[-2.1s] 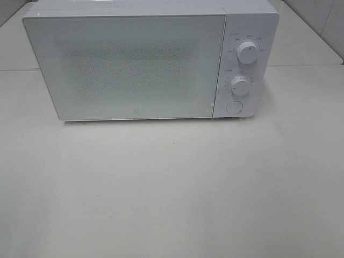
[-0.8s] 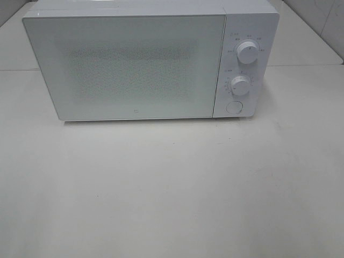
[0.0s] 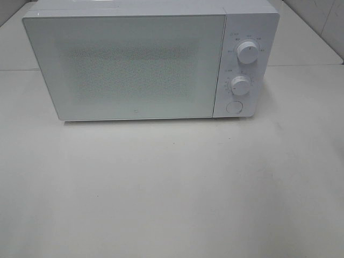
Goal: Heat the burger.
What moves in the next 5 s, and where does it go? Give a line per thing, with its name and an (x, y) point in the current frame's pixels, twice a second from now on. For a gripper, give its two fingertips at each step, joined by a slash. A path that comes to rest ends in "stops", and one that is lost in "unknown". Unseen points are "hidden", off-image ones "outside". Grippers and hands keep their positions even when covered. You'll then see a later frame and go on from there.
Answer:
white microwave door: (129, 67) (129, 67) (129, 67) (129, 67) (129, 67) (129, 67) (129, 67) (129, 67) (129, 67) (126, 72) (113, 97)
right gripper: outside (338, 70)/(339, 72) (317, 94)/(317, 97) (281, 108)/(281, 112) (256, 107)/(257, 111) (236, 106)/(237, 109) (230, 107)/(230, 110) stops

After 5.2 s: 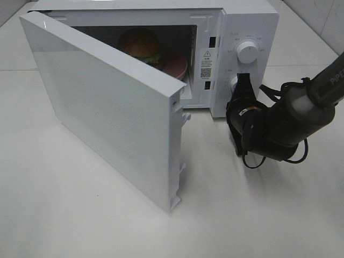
white microwave door: (107, 106) (86, 124) stops
right gripper: (231, 104)/(231, 108) (231, 104)/(231, 108) (225, 108)/(226, 111) (216, 115)/(217, 118) (214, 124)/(216, 128) (227, 118)/(232, 125) (238, 110)/(246, 116) (235, 109)/(241, 117) (227, 108)/(228, 123) (208, 101)/(207, 122) (180, 90)/(180, 113)

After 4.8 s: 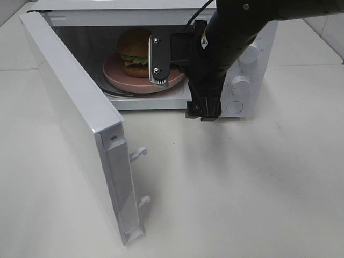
pink plate: (145, 70) (145, 70) (145, 70) (145, 70) (145, 71) (146, 71) (147, 74) (147, 80) (146, 88) (148, 92) (155, 92)
burger: (141, 53) (141, 53) (141, 53) (141, 53) (142, 53) (144, 53) (149, 56) (147, 62) (145, 69) (147, 71) (154, 69)
right gripper: (187, 92)/(187, 115) (170, 86)/(170, 110) (157, 82)/(157, 107) (159, 81)/(159, 105) (160, 82)/(160, 101) (158, 87)/(158, 94) (156, 92)/(156, 96) (159, 97)/(158, 102) (166, 104)/(166, 109) (174, 107)/(173, 113) (187, 106)/(186, 112)

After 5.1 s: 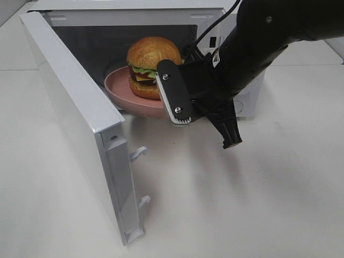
pink plate: (156, 91) (183, 96) (222, 103) (292, 113) (333, 125) (343, 140) (343, 157) (343, 173) (343, 179) (343, 177) (343, 174)
burger: (156, 68) (184, 70) (223, 74) (293, 84) hidden hidden hidden hidden hidden hidden hidden
right gripper: (189, 106)/(189, 111) (223, 109)/(222, 114) (271, 115)/(270, 121) outside outside (343, 151)/(343, 156) (340, 164)/(339, 170) (337, 178)/(335, 184) (338, 182)/(331, 192) (341, 180)/(327, 198) (331, 166)/(309, 184)

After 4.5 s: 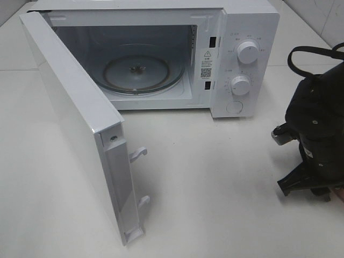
right gripper: (341, 180)/(327, 198) (331, 166)/(309, 184) (322, 156)/(295, 173) outside outside outside outside outside outside outside outside

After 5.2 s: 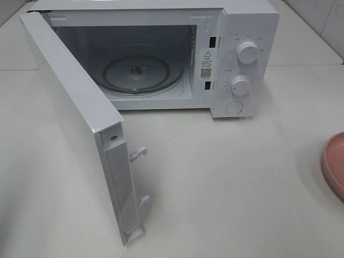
white microwave door: (85, 124) (85, 124) (85, 124) (85, 124) (101, 111) (117, 98) (126, 81) (129, 69) stops
left gripper: outside outside outside (9, 83)/(12, 90) (48, 85)/(50, 91) (87, 86)/(89, 92) (121, 75)/(122, 81) (154, 67)/(154, 73) (179, 64)/(179, 70) (185, 61)/(184, 67) (201, 60)/(209, 66)

